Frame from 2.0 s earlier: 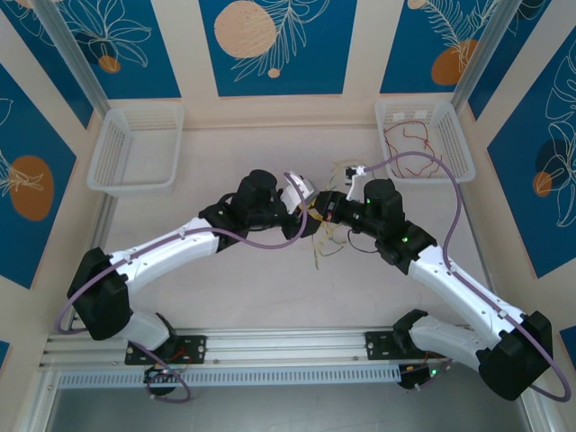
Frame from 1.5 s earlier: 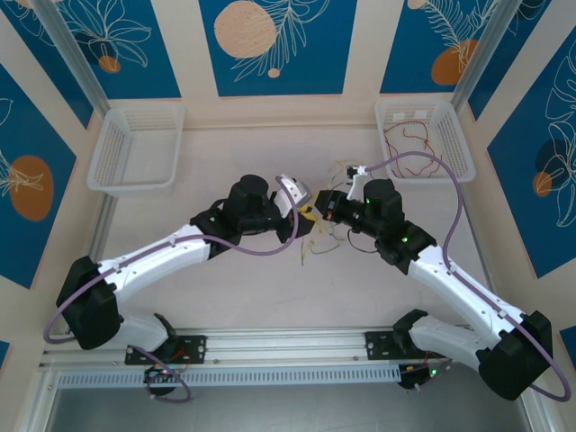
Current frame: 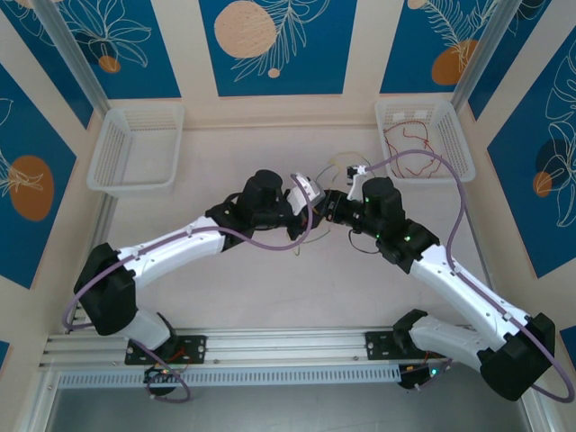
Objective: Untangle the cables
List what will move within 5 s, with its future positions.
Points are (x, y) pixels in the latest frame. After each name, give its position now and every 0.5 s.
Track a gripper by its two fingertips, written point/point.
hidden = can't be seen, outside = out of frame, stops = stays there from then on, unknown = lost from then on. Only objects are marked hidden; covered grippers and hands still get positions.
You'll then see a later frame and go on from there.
long yellow-green cable: (319, 205) (302, 205) (290, 210) (287, 211) (292, 221) (292, 223) (286, 225) (292, 214) (361, 198) (364, 203) (340, 198)
short yellow-green cable: (343, 187) (333, 186) (318, 194) (313, 196) (343, 213) (347, 212) (326, 214) (331, 223) (374, 243) (375, 248) (371, 245)
robot's left gripper: (324, 214)/(325, 215) (307, 212)/(308, 212) (288, 217)/(288, 218) (284, 222)/(284, 223) (282, 227)/(283, 227) (282, 231)/(282, 231) (285, 234)/(285, 234) (283, 226)/(283, 226) (283, 225)/(283, 225) (280, 232)/(281, 235) (288, 216)/(293, 240)
robot's right gripper: (315, 195)/(320, 197) (338, 193)/(363, 186) (294, 245)/(308, 211) (294, 215)/(294, 215) (362, 178)/(362, 178) (336, 190)/(342, 185) (286, 241)/(294, 218) (303, 206)/(303, 206) (373, 171)/(373, 171) (372, 172)/(372, 172) (345, 160)/(345, 160)

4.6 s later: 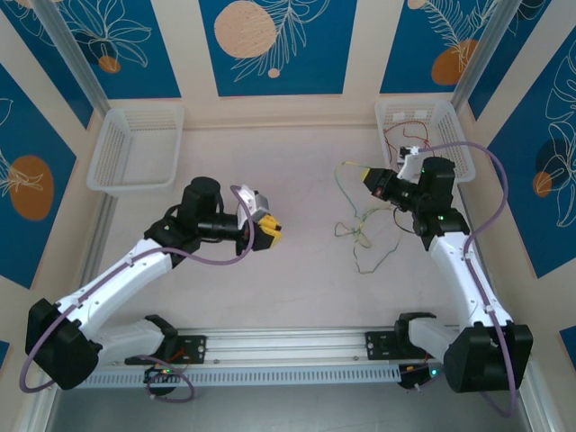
long yellow-green cable: (361, 205) (334, 196) (308, 187) (301, 193) (297, 183) (291, 190) (275, 184) (214, 144) (153, 105) (138, 103) (143, 120)
robot's left gripper: (280, 228)/(281, 235) (288, 216)/(294, 241) (296, 208)/(302, 239) (302, 195)/(308, 227) (299, 202)/(302, 233) (301, 197)/(307, 227) (309, 212)/(309, 216) (258, 176)/(259, 177) (178, 118)/(179, 119) (153, 98)/(154, 98) (160, 130)/(160, 130)
robot's right gripper: (363, 173)/(364, 173) (346, 154)/(346, 154) (315, 132)/(315, 132) (289, 140)/(289, 140) (296, 141)/(296, 141) (292, 154)/(292, 154) (285, 151)/(285, 151) (323, 146)/(352, 134) (343, 180)/(370, 181) (348, 184)/(376, 185) (350, 185)/(377, 186)

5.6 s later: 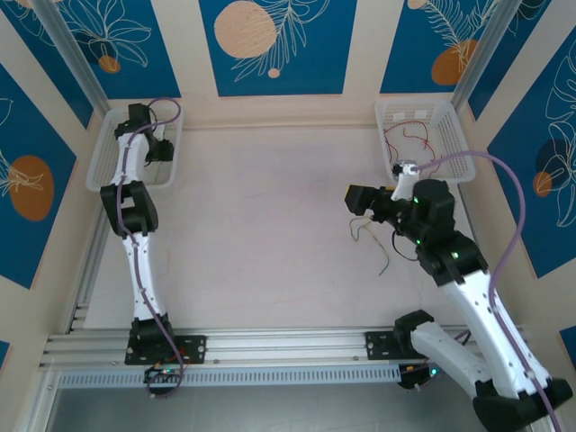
short yellow-green cable: (369, 239) (369, 239) (369, 239) (368, 238) (366, 238) (319, 228) (253, 218) (253, 213) (255, 208) (260, 217) (265, 229)
robot's left gripper: (161, 158)/(170, 158) (138, 131)/(160, 131) (128, 130)/(155, 131) (162, 123)/(193, 123) (226, 217)/(251, 225) (228, 215)/(254, 225) (245, 217)/(265, 243) (260, 227)/(265, 236) (261, 228)/(261, 228) (252, 212)/(252, 212) (263, 192)/(284, 211)
robot's right gripper: (350, 187)/(380, 188) (351, 195)/(382, 198) (350, 197)/(381, 201) (363, 206)/(392, 214) (349, 223)/(367, 230) (319, 218)/(319, 218) (267, 223)/(267, 223) (258, 230)/(258, 230) (260, 229)/(260, 229) (273, 227)/(283, 211) (295, 217)/(309, 203)

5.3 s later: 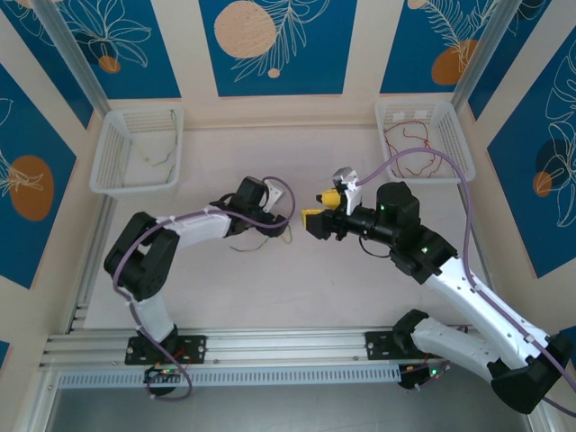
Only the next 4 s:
short yellow-green cable: (268, 237) (257, 219) (201, 169) (158, 149) (147, 149) stops
robot's left gripper: (262, 209)/(283, 223) (269, 215)/(269, 216) (209, 142)/(209, 142) (141, 118)/(142, 118) (123, 123)/(151, 125) (137, 155)/(176, 151) (151, 233)/(184, 231) (162, 214)/(194, 214) (174, 203)/(205, 206)
robot's right gripper: (302, 212)/(317, 197) (308, 211)/(325, 196) (296, 219)/(313, 203) (292, 230)/(309, 212) (302, 233)/(321, 213) (336, 204)/(371, 194) (395, 218)/(426, 227) (369, 207)/(399, 208) (363, 198)/(391, 196)

